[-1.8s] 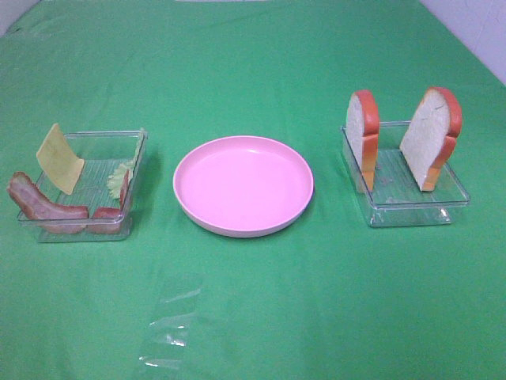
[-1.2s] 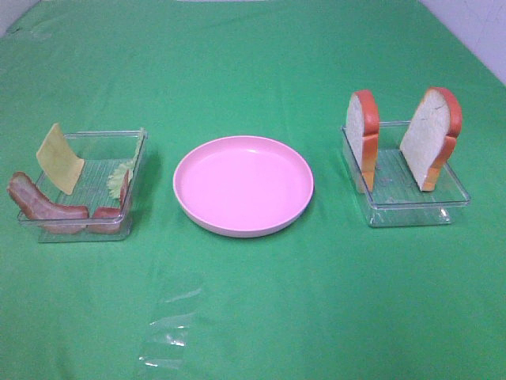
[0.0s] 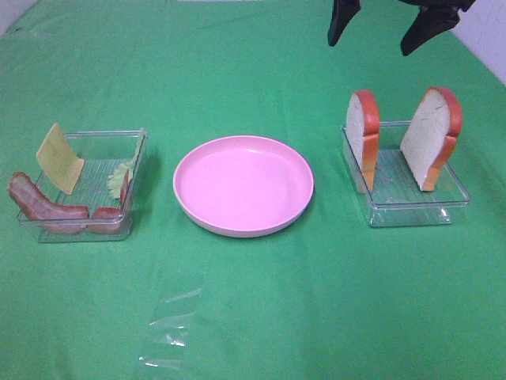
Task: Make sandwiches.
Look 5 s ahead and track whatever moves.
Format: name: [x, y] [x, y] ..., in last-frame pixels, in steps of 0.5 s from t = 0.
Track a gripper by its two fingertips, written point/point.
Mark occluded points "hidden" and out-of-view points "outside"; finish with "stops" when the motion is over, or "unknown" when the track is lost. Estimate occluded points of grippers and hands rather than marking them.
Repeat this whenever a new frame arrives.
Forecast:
white bread slice: [362, 140] [362, 140] [362, 140] [362, 140] [362, 140] [362, 140] [361, 133] [362, 80] [332, 102] [258, 103] [230, 127]
right gripper: [331, 46]/[405, 55] [327, 78]/[398, 84] [325, 109]/[392, 113] [329, 131]/[387, 132] [342, 134]/[381, 132] [351, 135]/[377, 133] [351, 127]/[377, 125] [353, 68]/[382, 64] [324, 88]/[353, 94] [257, 89]/[277, 106] [230, 115]/[249, 133]

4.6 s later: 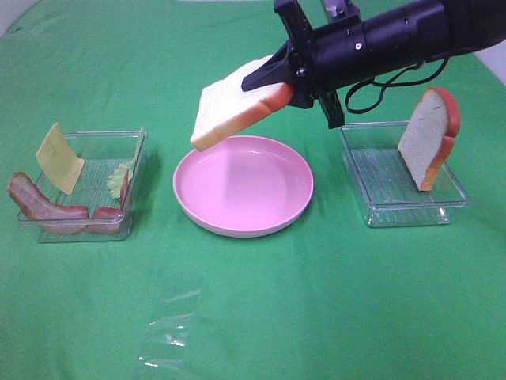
white bread slice: [242, 102] [227, 134] [230, 159] [233, 163] [244, 173] [251, 186] stops
right gripper: [243, 88]/[261, 107] [227, 122]/[245, 140] [229, 148]/[247, 162] [231, 152]/[250, 165] [235, 155]/[278, 174] [266, 154]/[315, 166] [323, 127]/[395, 133] [441, 113]/[499, 117] [488, 125]/[504, 130] outside outside

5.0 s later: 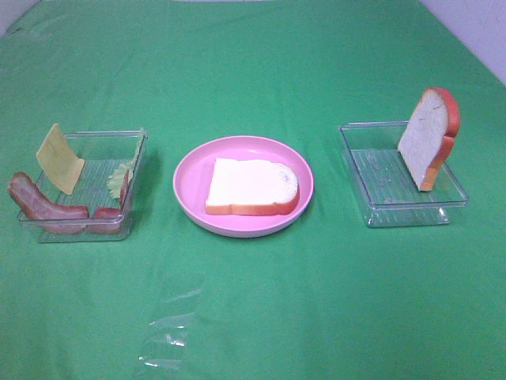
left gripper: outside outside outside outside outside outside outside [96, 139]/[168, 148] [103, 149]/[170, 158] [122, 153]/[151, 158] [133, 155]/[146, 158]

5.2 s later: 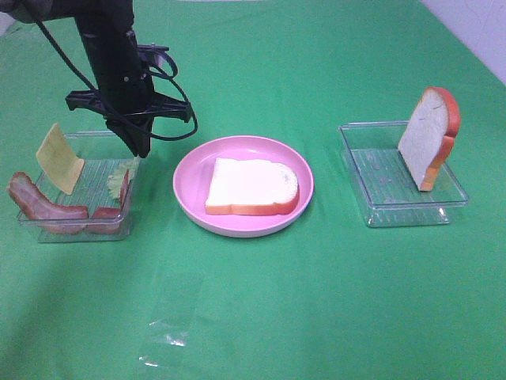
green lettuce leaf: [126, 169] [135, 152] [185, 120] [243, 102] [280, 143] [290, 171] [266, 174] [259, 177] [252, 180] stops
left gripper: [137, 156]/[144, 158] [135, 131]/[142, 132] [174, 100]/[183, 101] [226, 85]/[235, 83] [270, 127]/[279, 124] [274, 152]/[282, 151] [239, 161]/[246, 162] [213, 138]/[248, 142] [188, 115]/[249, 122] [137, 117]/[214, 124] [85, 143]/[169, 149]

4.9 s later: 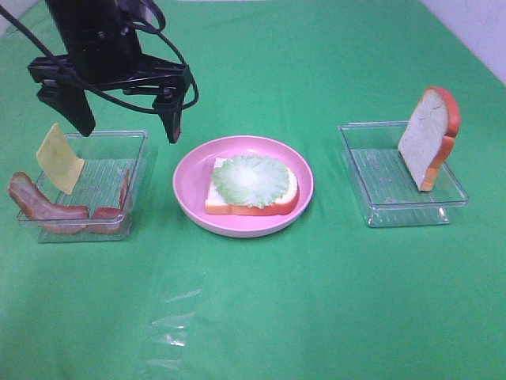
bacon strip: [115, 207] [115, 207] [115, 207] [115, 207] [114, 207] [114, 207] [113, 207] [123, 193] [190, 141] [267, 130] [289, 154]
left gripper: [87, 136]/[173, 142] [78, 161]/[157, 168] [79, 185]/[153, 193] [78, 197]/[145, 205] [88, 197]/[139, 203] [100, 196]/[132, 199] [110, 194]/[126, 195] [122, 176]/[129, 177] [174, 121]/[182, 119] [261, 115]/[270, 112] [283, 140]/[291, 139]

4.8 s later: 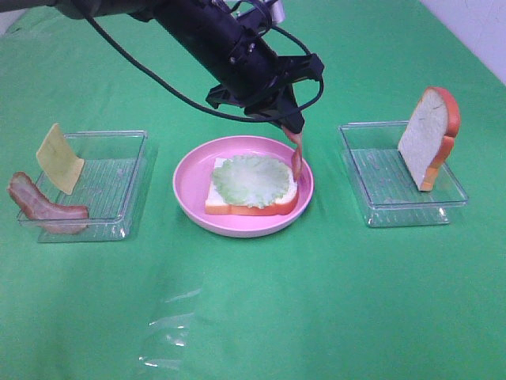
bacon strip: [294, 146] [282, 167] [258, 174] [249, 180] stops
left gripper: [293, 133]/[301, 131] [268, 151]/[276, 150] [233, 157]/[241, 157] [205, 147]/[250, 161] [144, 118]/[211, 134] [63, 110]/[133, 123] [0, 154]/[57, 164] [0, 188]/[60, 196] [0, 195]/[58, 203] [1, 199]/[54, 205] [2, 200]/[49, 203]

